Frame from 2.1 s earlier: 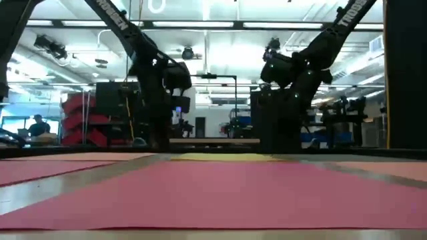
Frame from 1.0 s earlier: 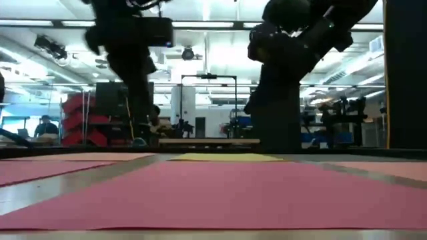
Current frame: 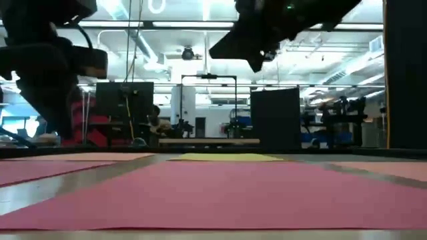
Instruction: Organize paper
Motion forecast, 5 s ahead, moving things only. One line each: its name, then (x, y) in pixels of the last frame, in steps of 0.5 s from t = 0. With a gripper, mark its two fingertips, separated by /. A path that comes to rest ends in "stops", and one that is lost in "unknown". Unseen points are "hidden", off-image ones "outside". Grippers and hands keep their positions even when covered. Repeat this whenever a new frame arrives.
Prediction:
robot's left gripper: (69, 139)/(69, 139) (102, 137)/(101, 138) (114, 142)/(110, 143) (118, 155)/(112, 156) (117, 164)/(110, 168) (124, 161)/(118, 163) (125, 161)/(121, 162) (124, 161)/(120, 162) (122, 159)/(118, 161) (119, 160)/(117, 160) (116, 156)/(116, 156)
robot's right gripper: (208, 55)/(208, 55) (181, 98)/(181, 98) (183, 96)/(183, 96) (184, 97)/(184, 97) (184, 98)/(184, 98) (184, 98)/(184, 98) (184, 97)/(184, 97) (171, 117)/(171, 117) (138, 140)/(139, 140) (141, 144)/(144, 143) (141, 144)/(144, 143)

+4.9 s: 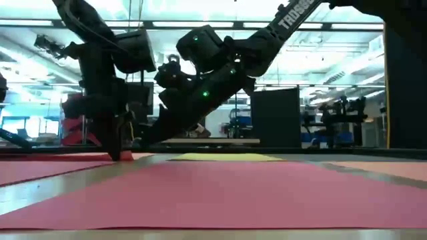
orange paper sheet: (87, 155) (87, 147) (87, 144) (87, 142) (89, 139) (98, 136) (103, 134) (102, 133) (102, 133) (102, 132) (105, 127)
robot's left gripper: (117, 159)/(117, 159) (125, 136)/(125, 136) (127, 130)/(127, 130) (126, 123)/(126, 123) (126, 122)/(126, 122) (136, 116)/(136, 116) (137, 108)/(137, 108) (128, 98)/(126, 97) (104, 95)/(103, 92) (83, 126)/(79, 128) (76, 136)/(74, 144)
robot's right gripper: (141, 144)/(144, 143) (146, 140)/(149, 138) (146, 129)/(151, 124) (137, 122)/(144, 116) (131, 122)/(140, 118) (131, 124)/(139, 120) (135, 124)/(137, 124) stops

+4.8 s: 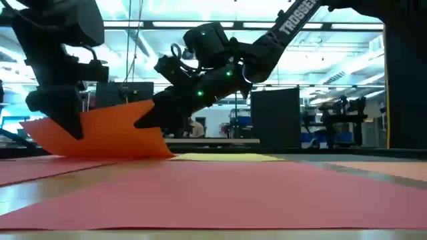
orange paper sheet: (102, 132) (109, 119) (116, 105) (131, 93) (150, 81) (154, 79) (154, 79) (154, 79) (155, 80) stops
robot's left gripper: (83, 131)/(81, 138) (77, 138)/(77, 140) (90, 104)/(90, 104) (122, 52)/(122, 52) (156, 5)/(156, 5) (162, 10)/(162, 10) (160, 11)/(160, 11) (160, 12)/(160, 12) (159, 9)/(159, 9) outside (95, 36)/(92, 27)
robot's right gripper: (136, 124)/(136, 124) (132, 117)/(132, 117) (134, 100)/(134, 100) (169, 43)/(169, 43) outside outside (217, 48)/(218, 59) (186, 74)/(190, 82) (187, 78)/(187, 78) (188, 80)/(188, 80) (190, 82)/(190, 82)

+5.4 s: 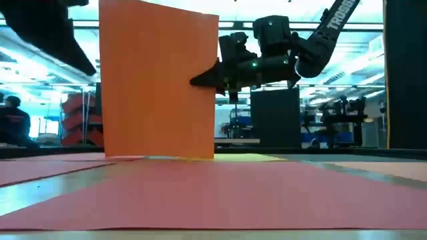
orange paper sheet: (159, 81) (157, 81) (158, 80) (158, 79) (158, 78) (172, 56) (197, 20) (268, 33) (319, 33) (352, 49) (369, 96)
pink paper sheet: (234, 187) (234, 187) (234, 187) (234, 187) (234, 187) (234, 187) (234, 187) (243, 192) (259, 197) (267, 199) (269, 200)
robot's left gripper: (93, 74)/(95, 74) (98, 92)/(107, 89) (100, 97)/(110, 96) (112, 95)/(118, 95) (123, 82)/(129, 84) (130, 71)/(131, 71) outside outside outside outside (280, 9)/(280, 9)
robot's right gripper: (190, 82)/(190, 82) (190, 81)/(190, 81) (190, 80)/(190, 80) (190, 80)/(190, 80) (189, 78)/(189, 78) (190, 60)/(190, 60) (221, 13)/(221, 13) outside outside outside outside

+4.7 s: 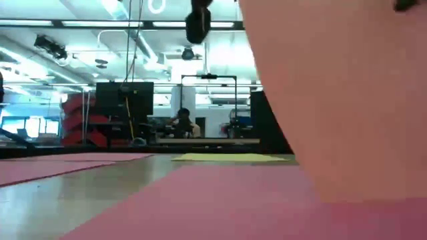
orange paper sheet: (367, 63) (370, 117) (373, 171) (360, 182) (344, 183) (327, 183) (364, 179) (354, 180) (352, 181) (373, 178) (382, 177)
pink paper sheet: (268, 199) (270, 200) (272, 200) (268, 200) (263, 201) (258, 201) (257, 201) (248, 200) (243, 199) (239, 198) (229, 196)
robot's left gripper: outside (278, 27)/(278, 27) (259, 56)/(259, 56) (221, 130)/(221, 130) (206, 174)/(206, 174) (199, 177)/(199, 177) (193, 181)/(193, 181) (181, 186)/(181, 186) (180, 187)/(180, 187) (174, 188)/(174, 188) (166, 163)/(166, 163)
robot's right gripper: (403, 9)/(403, 9) outside outside (426, 88)/(426, 88) (389, 123)/(371, 125) (373, 169)/(348, 164) (416, 170)/(392, 165) (346, 115)/(329, 118) (337, 168)/(322, 164) (379, 169)/(363, 165) (392, 147)/(377, 144)

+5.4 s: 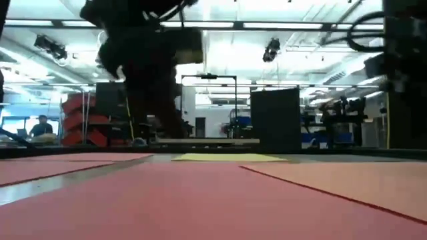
orange paper sheet: (380, 177) (380, 177) (380, 177) (380, 177) (380, 177) (379, 177) (379, 177) (380, 176) (389, 175) (394, 175) (394, 175)
robot's left gripper: (180, 138)/(180, 138) (239, 132)/(239, 132) (283, 149)/(283, 149) (292, 146)/(292, 146) (296, 130)/(296, 130) (256, 89)/(256, 89) (212, 133)/(212, 133) (190, 157)/(190, 157) (184, 163)/(184, 163) stops
robot's right gripper: outside/(422, 140) outside outside outside outside outside (328, 142)/(321, 144) (337, 170)/(327, 169) (367, 164)/(357, 161) (291, 132)/(284, 133) (262, 160)/(254, 159)

